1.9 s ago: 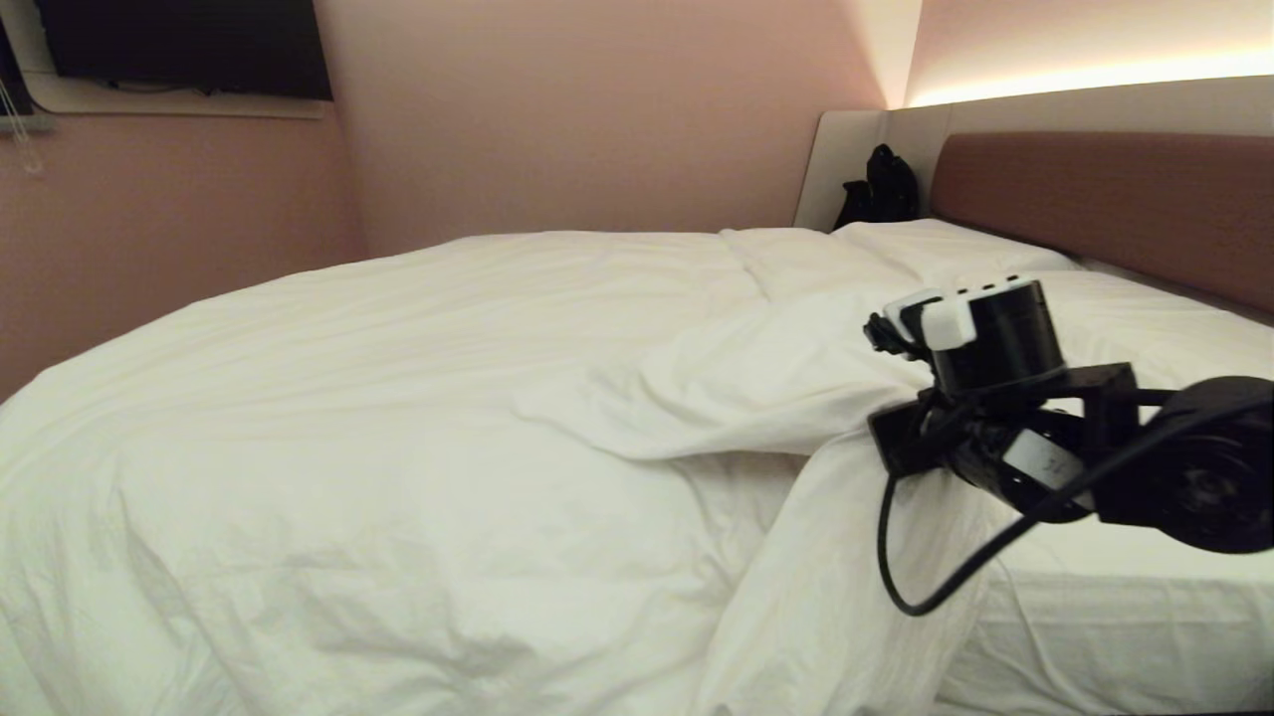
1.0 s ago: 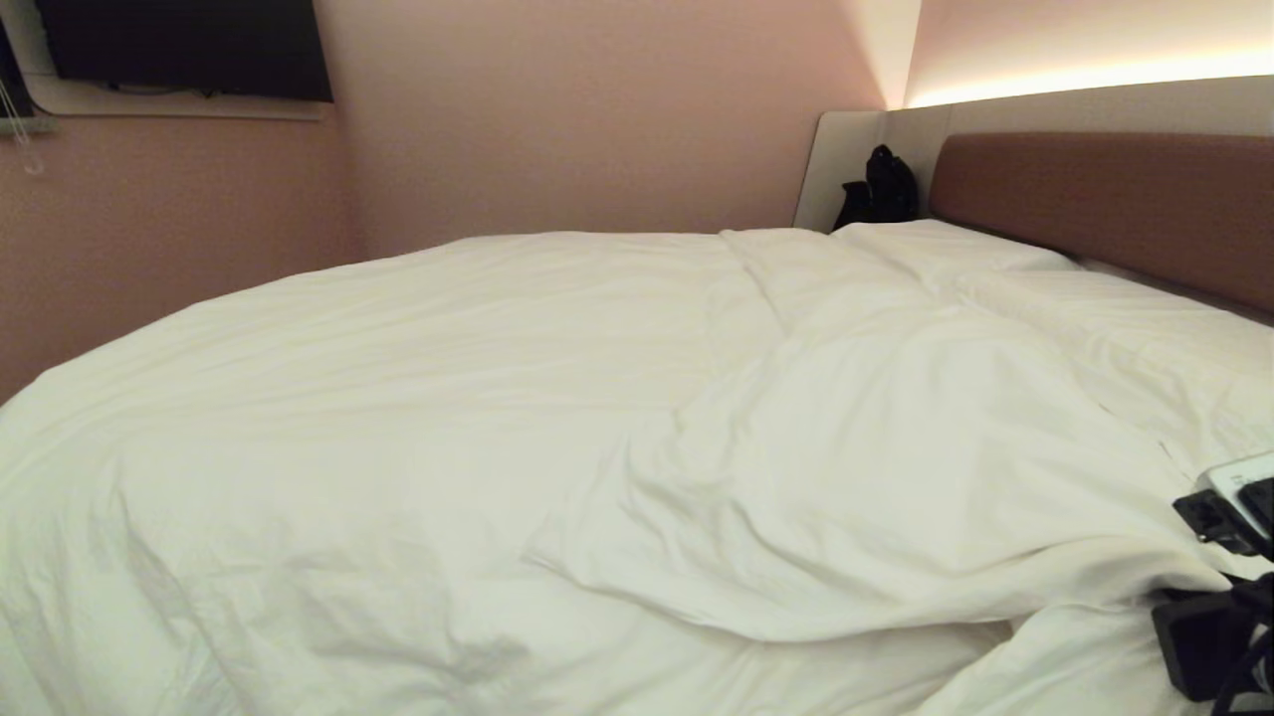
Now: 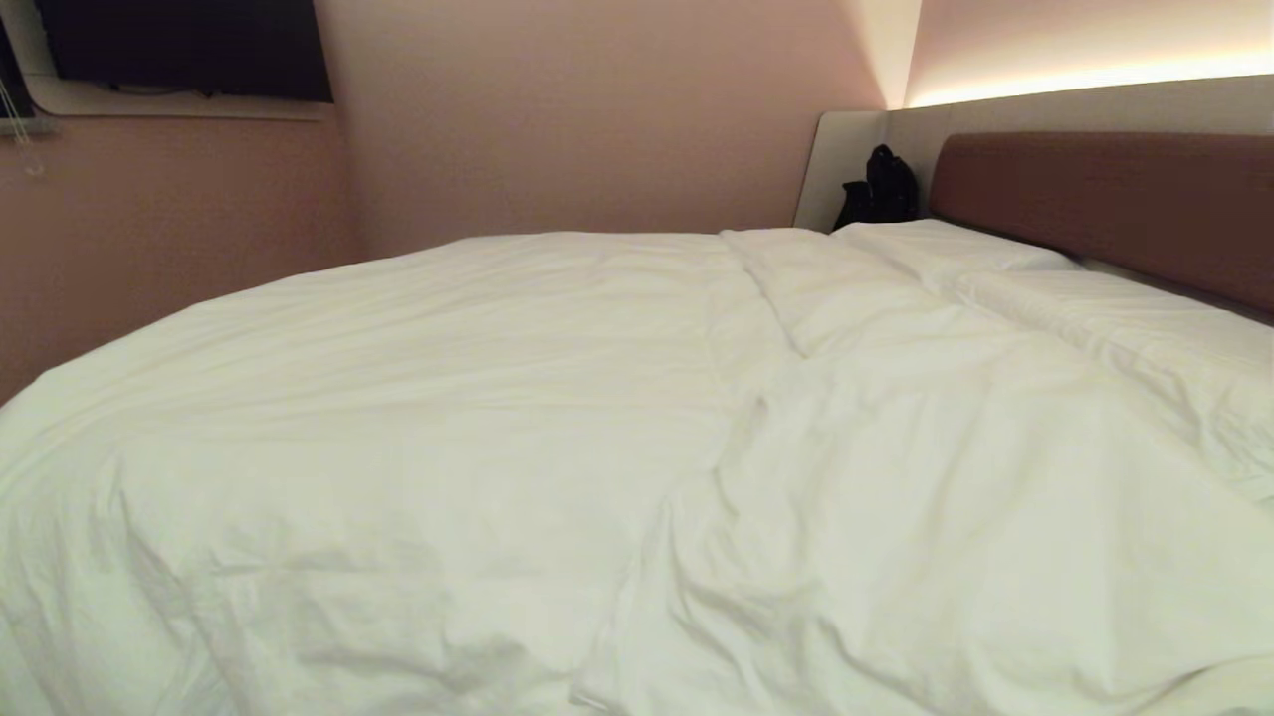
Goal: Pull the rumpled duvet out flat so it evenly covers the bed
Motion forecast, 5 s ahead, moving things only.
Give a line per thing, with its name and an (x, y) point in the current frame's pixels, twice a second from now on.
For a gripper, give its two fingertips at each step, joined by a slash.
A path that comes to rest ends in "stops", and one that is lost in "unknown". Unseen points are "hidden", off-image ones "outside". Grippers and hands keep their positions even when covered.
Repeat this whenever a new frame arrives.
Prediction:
robot's right gripper: outside outside outside outside outside (1213, 417)/outside (1026, 355)/(1028, 355) (1035, 408)/(1035, 408) (1061, 415)/(1061, 415) (1061, 437)/(1078, 442) (1023, 433)/(1093, 456)

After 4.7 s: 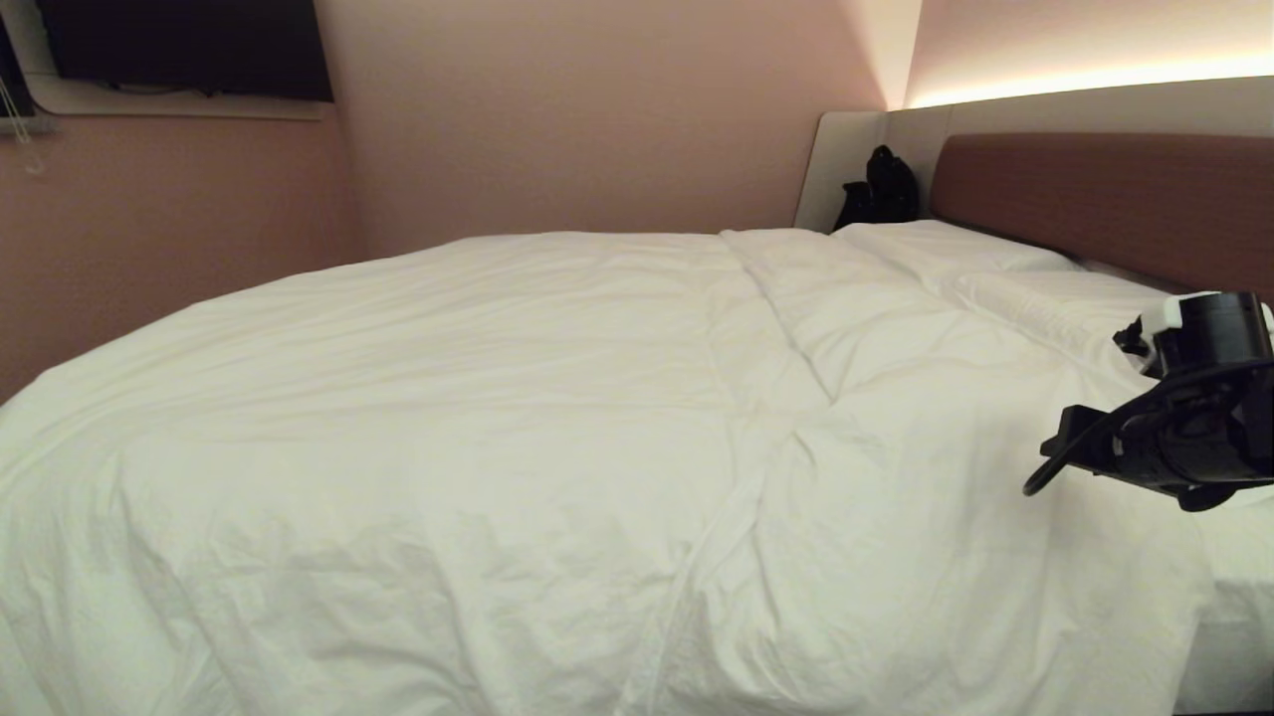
robot's right gripper: (1042, 433)/(1091, 448) (1012, 439)/(1091, 468) (978, 484)/(1058, 515) (980, 500)/(1034, 522) (1021, 500)/(1036, 506) (1139, 474)/(1139, 474) (1204, 457)/(1205, 457) outside outside outside outside

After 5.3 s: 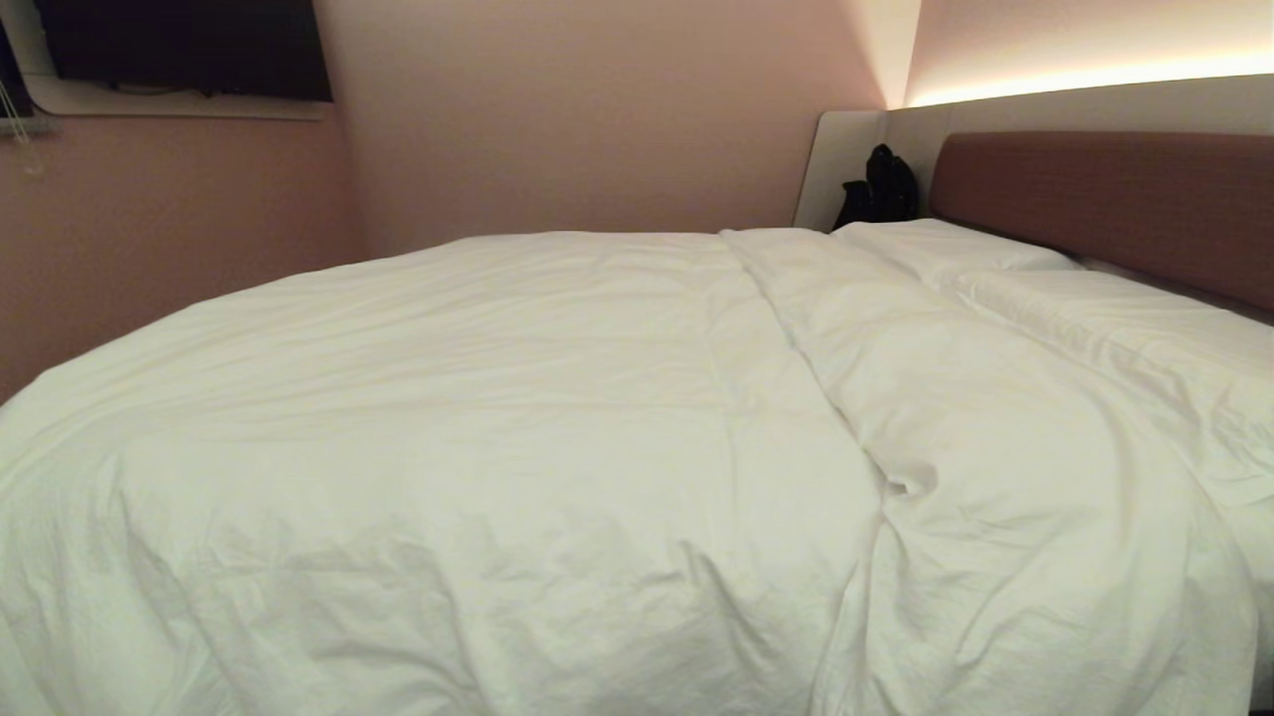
robot's right gripper: outside outside (1214, 464)/outside (1174, 503)/(1237, 534) (1140, 498)/(1200, 526) (1125, 517)/(1191, 545) (1122, 532)/(1166, 550) (1149, 535)/(1150, 535) (1189, 524)/(1190, 524) outside outside

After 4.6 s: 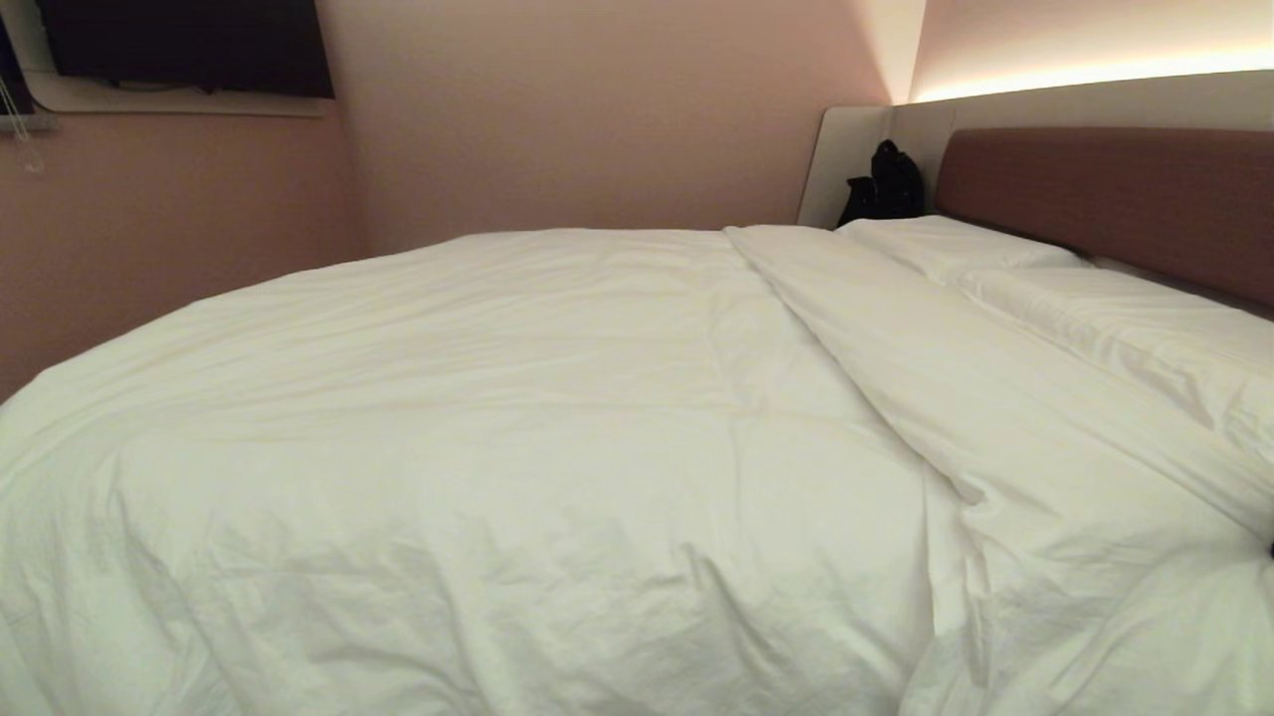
robot's right gripper: outside outside (1269, 560)/outside (1217, 571)/outside (1268, 516)/outside (1255, 458)/outside (1151, 461)/(1252, 494) (1141, 501)/(1238, 539) (1156, 491)/(1258, 531) (1186, 415)/outside (1195, 373)/outside

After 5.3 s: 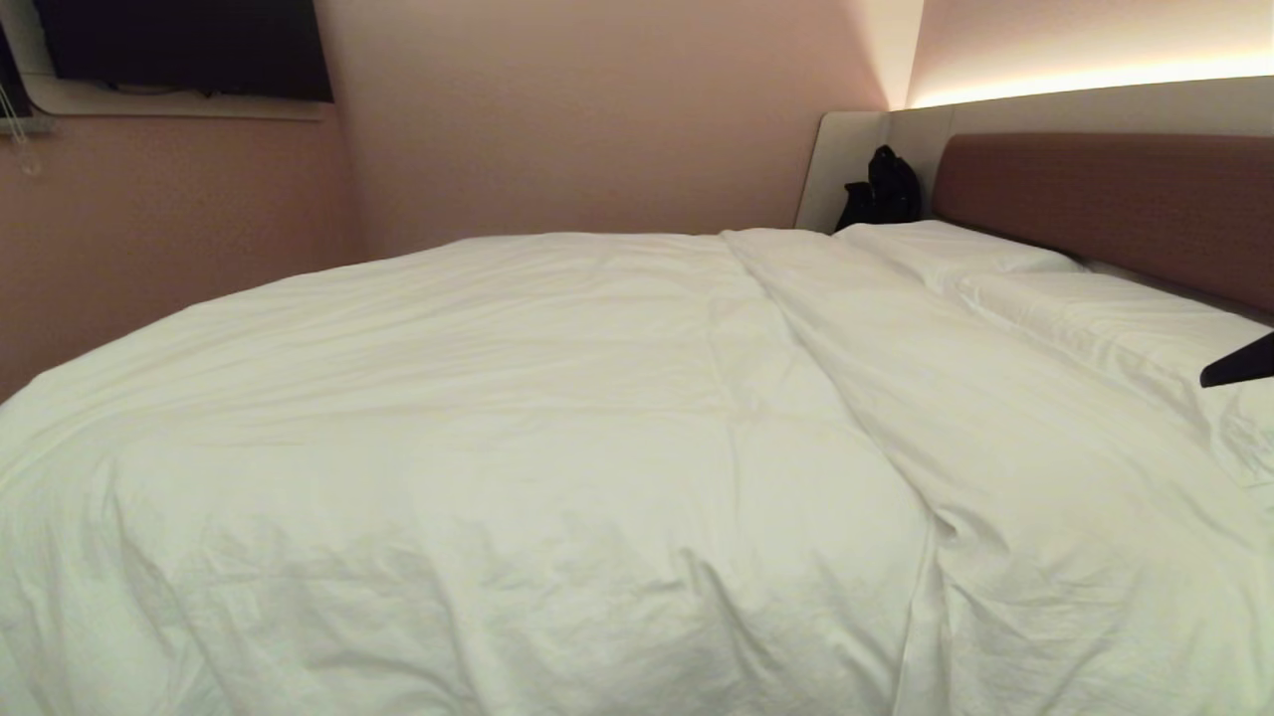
robot's right gripper: (1208, 364)/outside outside outside outside outside outside outside outside outside outside outside

